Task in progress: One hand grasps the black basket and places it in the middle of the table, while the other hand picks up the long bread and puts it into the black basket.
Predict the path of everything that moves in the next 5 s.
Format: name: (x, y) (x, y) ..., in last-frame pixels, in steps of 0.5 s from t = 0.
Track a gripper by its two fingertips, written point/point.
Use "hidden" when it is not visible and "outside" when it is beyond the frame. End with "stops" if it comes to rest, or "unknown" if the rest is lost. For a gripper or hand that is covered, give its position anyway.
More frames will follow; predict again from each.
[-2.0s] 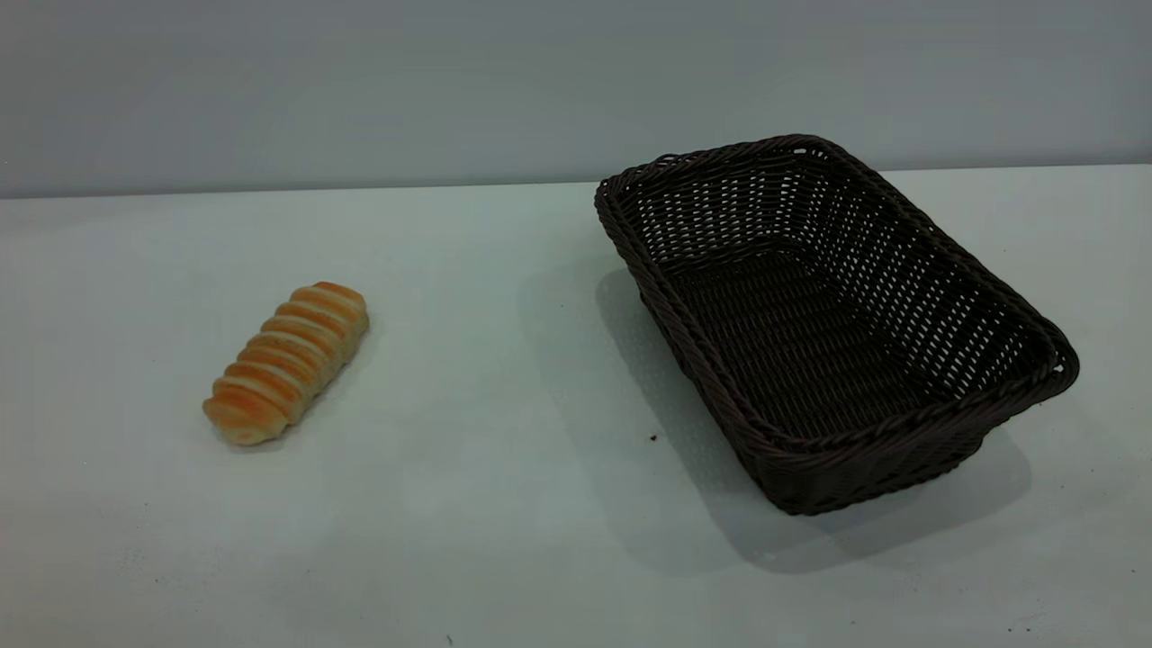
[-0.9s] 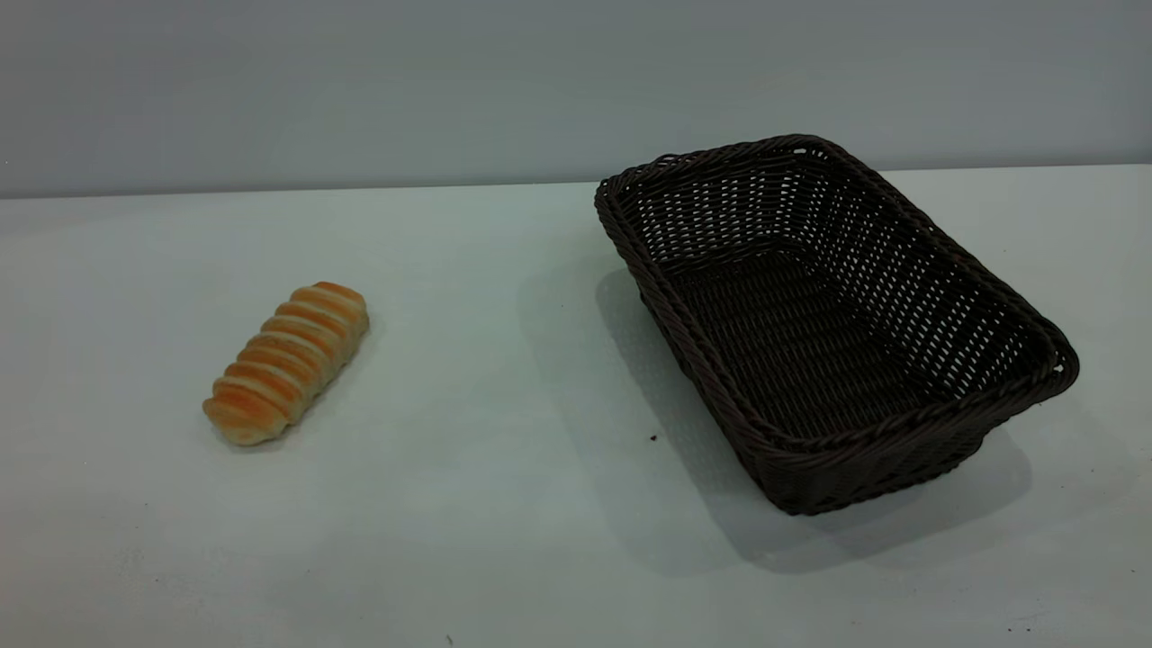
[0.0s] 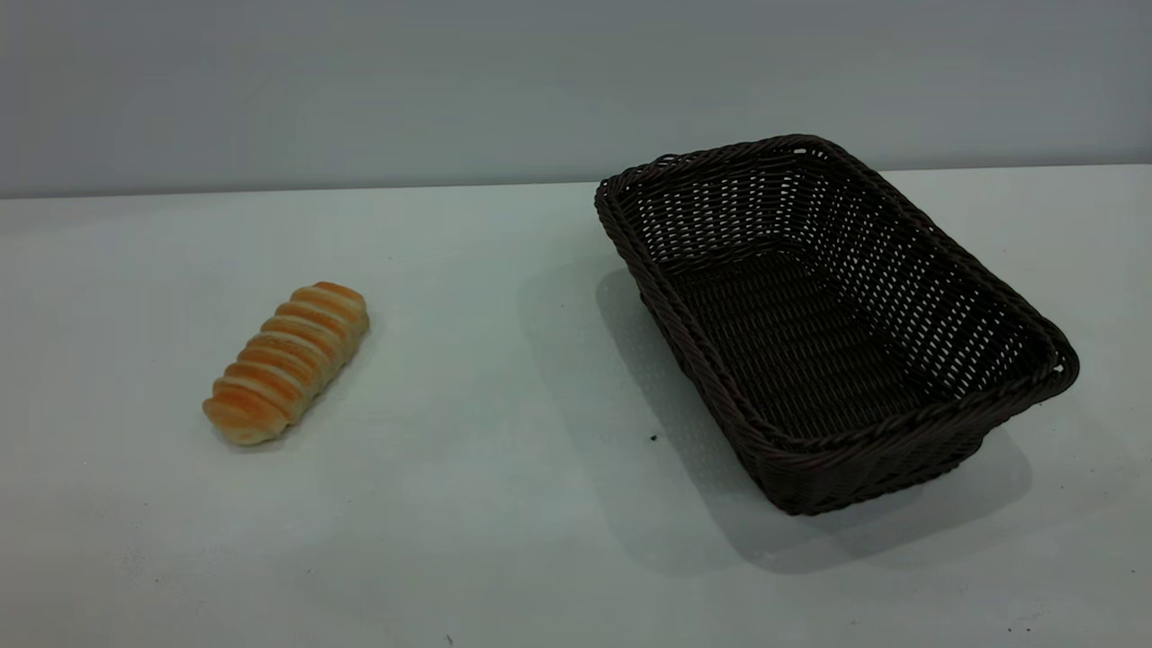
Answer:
black wicker basket: (833, 324) (833, 324) (833, 324) (833, 324) (833, 324) (833, 324) (801, 329) (743, 337) (688, 418) (579, 435) (557, 429)
robot's right gripper: outside outside outside (975, 381)/(1052, 408) (936, 350)/(1016, 398) (942, 365)/(1021, 419) (959, 425)/(1017, 477) (961, 381)/(981, 395) (925, 433)/(945, 441) (785, 385)/(804, 389) (742, 351)/(780, 355)

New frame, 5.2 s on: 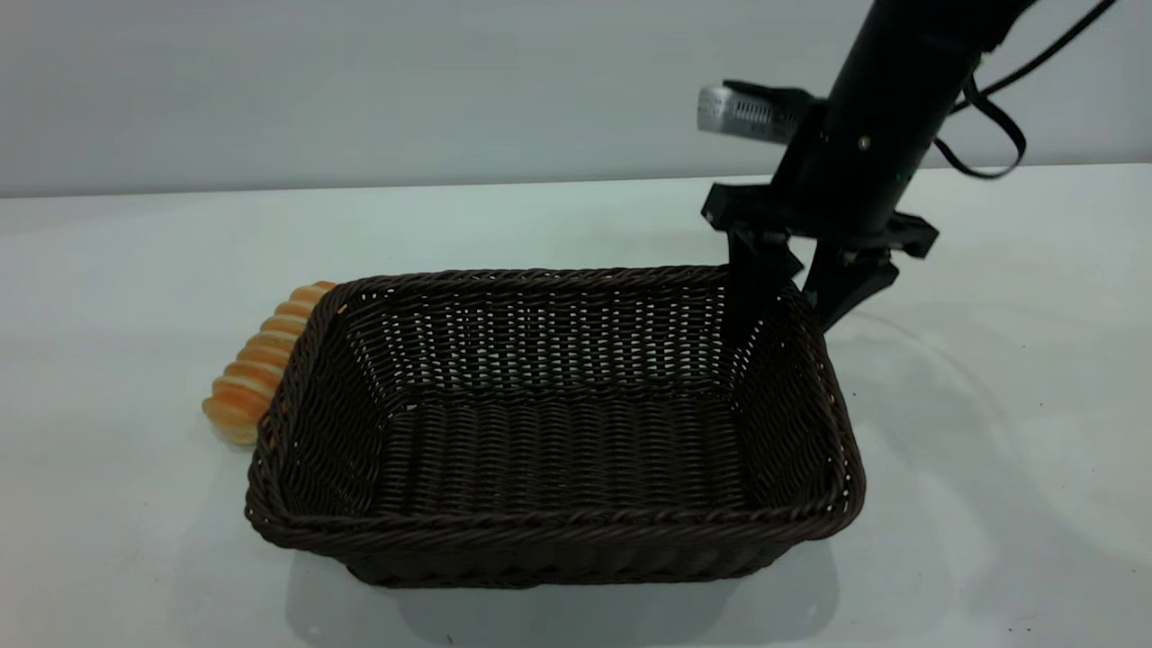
long ridged bread: (286, 362) (286, 362) (286, 362) (286, 362) (286, 362) (279, 243) (322, 178) (525, 280) (677, 436) stops
robot's left gripper: outside outside outside outside/(89, 185) (236, 261)/(290, 254) (285, 331)/(311, 328) (305, 95)/(310, 94) (543, 238)/(548, 238) (548, 217)/(585, 224) outside outside
robot's right gripper: (736, 336)/(792, 340) (864, 227)/(933, 224) (1058, 92)/(1149, 73) outside outside outside outside outside outside outside outside

